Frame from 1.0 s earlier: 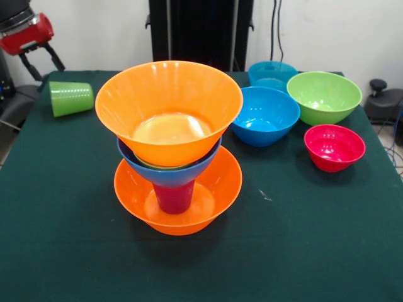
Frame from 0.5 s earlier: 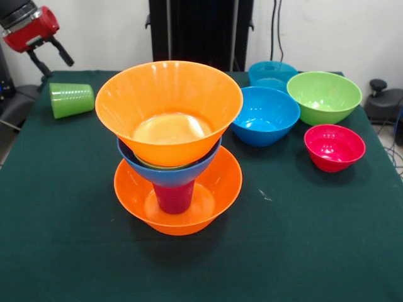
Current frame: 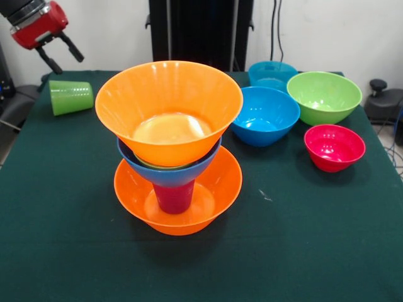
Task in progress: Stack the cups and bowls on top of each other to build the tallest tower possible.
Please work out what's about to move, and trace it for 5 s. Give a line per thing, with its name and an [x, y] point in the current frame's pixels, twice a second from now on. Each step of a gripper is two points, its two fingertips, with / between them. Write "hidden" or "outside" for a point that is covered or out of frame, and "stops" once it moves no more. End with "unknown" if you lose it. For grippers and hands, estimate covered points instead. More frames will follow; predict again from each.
gripper: [78, 61]/[62, 71] [87, 64]/[71, 74] [89, 53]/[74, 64] [87, 34]/[73, 48] [96, 32]/[82, 45] [108, 33]/[95, 47] [114, 35]/[102, 50] [113, 36]/[100, 50] [113, 43]/[100, 56] [110, 45]/[97, 57] [97, 45]/[84, 57]

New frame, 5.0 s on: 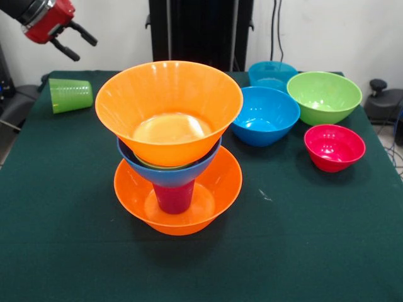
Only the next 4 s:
gripper: [96, 45]/[82, 57] [85, 45]/[72, 56] [76, 46]/[63, 57] [67, 41]/[55, 52] [52, 40]/[41, 50] [43, 48]/[31, 58] [42, 49]/[30, 60] [47, 54]/[35, 64] [54, 59]/[42, 69]

